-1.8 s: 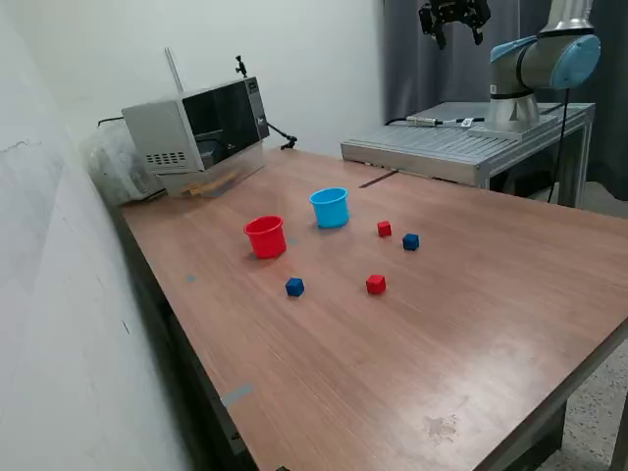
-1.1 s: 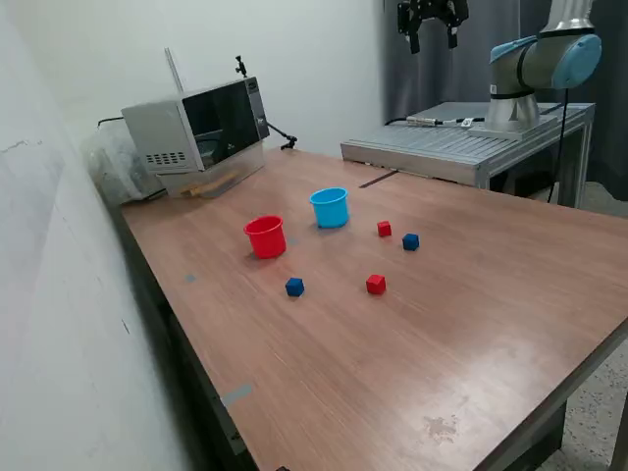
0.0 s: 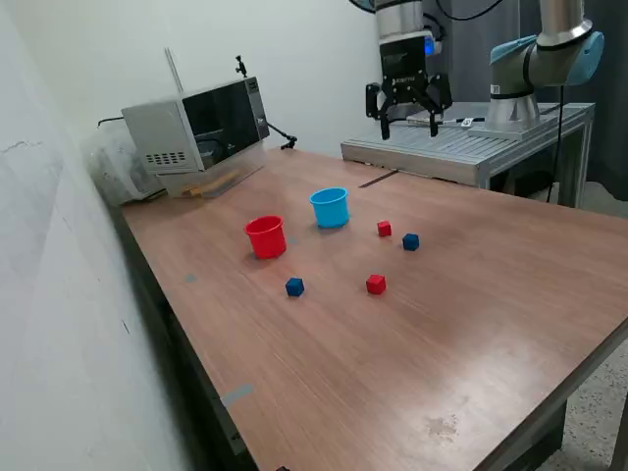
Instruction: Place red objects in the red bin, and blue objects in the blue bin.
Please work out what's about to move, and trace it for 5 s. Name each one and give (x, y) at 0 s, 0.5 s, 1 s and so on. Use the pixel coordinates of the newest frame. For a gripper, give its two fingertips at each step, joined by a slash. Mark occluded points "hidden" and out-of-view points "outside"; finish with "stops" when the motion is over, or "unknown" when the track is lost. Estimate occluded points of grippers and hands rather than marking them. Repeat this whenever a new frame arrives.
blue cube: (411, 242) (411, 242) (411, 242) (411, 242) (411, 242) (394, 221) (372, 195) (348, 171) (323, 162) hidden hidden
gripper: (390, 138)/(434, 135) (382, 182)/(424, 181) (388, 208)/(429, 208) (397, 227)/(436, 228) (400, 238)/(440, 239) (412, 245)/(412, 245) (389, 215)/(389, 215) (347, 174)/(347, 174) (323, 166)/(323, 166) (324, 176)/(324, 176) (312, 168)/(331, 174)

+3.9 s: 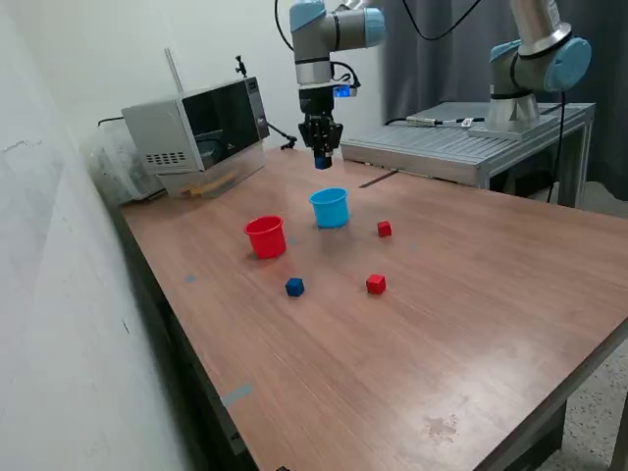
red cube: (384, 229) (384, 229) (384, 229) (384, 229) (384, 229) (384, 229) (384, 229) (384, 229) (384, 229) (381, 218) (364, 191)
gripper: (325, 166)/(325, 166) (324, 174)/(324, 174) (311, 169)/(330, 174) (330, 164)/(348, 171) (371, 169)/(385, 178) (387, 196)/(402, 207) (379, 208)/(393, 219) (379, 214)/(393, 226) (383, 226)/(389, 231) (382, 226)/(382, 226) (371, 191)/(371, 191)

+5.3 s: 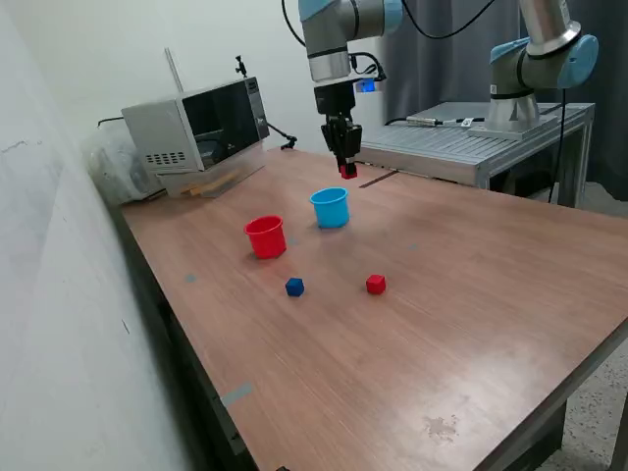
red cube: (348, 171) (310, 177) (271, 183) (259, 196) (255, 203) hidden hidden hidden hidden hidden hidden
gripper: (347, 173)/(347, 173) (301, 171)/(301, 171) (264, 184)/(264, 184) (257, 204)/(257, 204) (253, 206)/(253, 206) (255, 208)/(255, 208) (253, 199)/(259, 211) (265, 192)/(282, 202) (303, 194)/(338, 200) (320, 219)/(359, 224) (332, 248)/(372, 254)

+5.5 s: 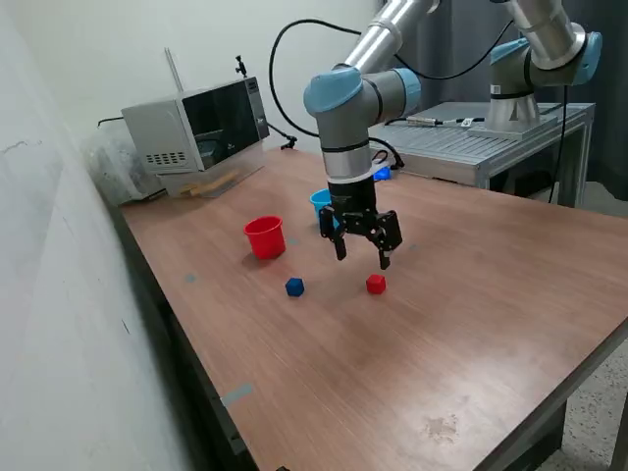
red cube: (376, 285) (376, 285) (376, 285) (377, 285) (367, 272) (320, 230) (280, 205) (253, 193) (244, 199) (254, 217) hidden
gripper: (345, 259)/(386, 268) (349, 271)/(389, 280) (354, 275)/(394, 285) (388, 290)/(388, 290) (373, 280)/(373, 280) (328, 231)/(328, 231) (267, 199)/(267, 199) (246, 188)/(246, 188) (241, 200)/(241, 200) (256, 220)/(256, 220) (250, 209)/(261, 222)

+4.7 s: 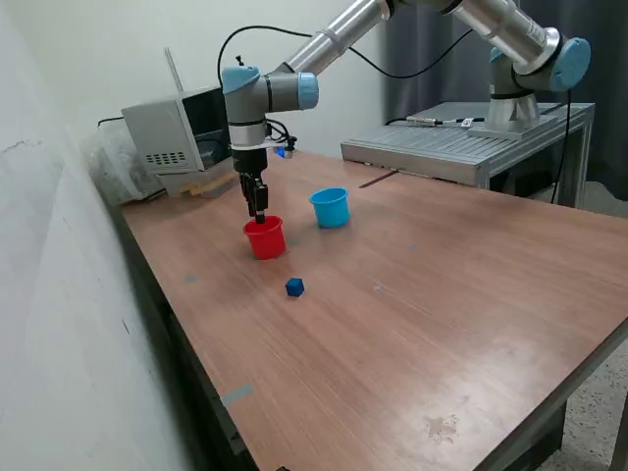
blue cube: (294, 287) (294, 287) (294, 287) (294, 287) (294, 287) (294, 287) (294, 287) (295, 287) (302, 273) (315, 236) (329, 200)
gripper: (257, 221)/(257, 221) (245, 203)/(256, 215) (249, 199)/(265, 210) (248, 212)/(273, 222) (264, 256)/(297, 264) (277, 274)/(312, 281) (281, 277)/(317, 285) (299, 288)/(299, 288) (298, 288)/(298, 288) (290, 263)/(290, 263) (326, 202)/(326, 202)

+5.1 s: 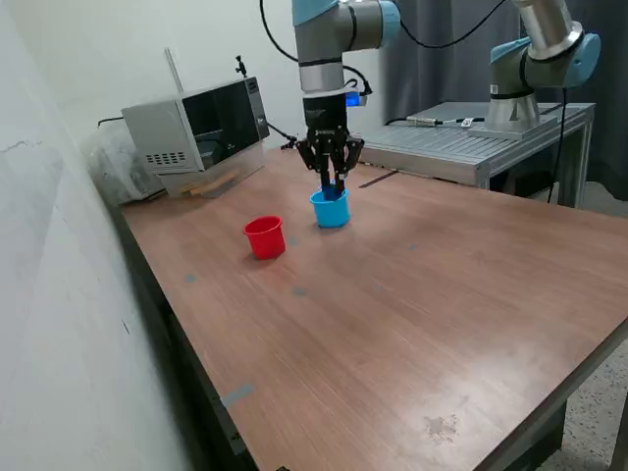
blue cube: (332, 192) (331, 188) (330, 184) (329, 180) hidden hidden hidden hidden hidden hidden hidden
gripper: (334, 192)/(334, 192) (328, 170)/(328, 170) (325, 171)/(325, 171) (330, 172)/(330, 172) (314, 163)/(342, 167) (337, 144)/(364, 148) (398, 108)/(428, 110) (439, 89)/(471, 90) (466, 78)/(499, 77) stops

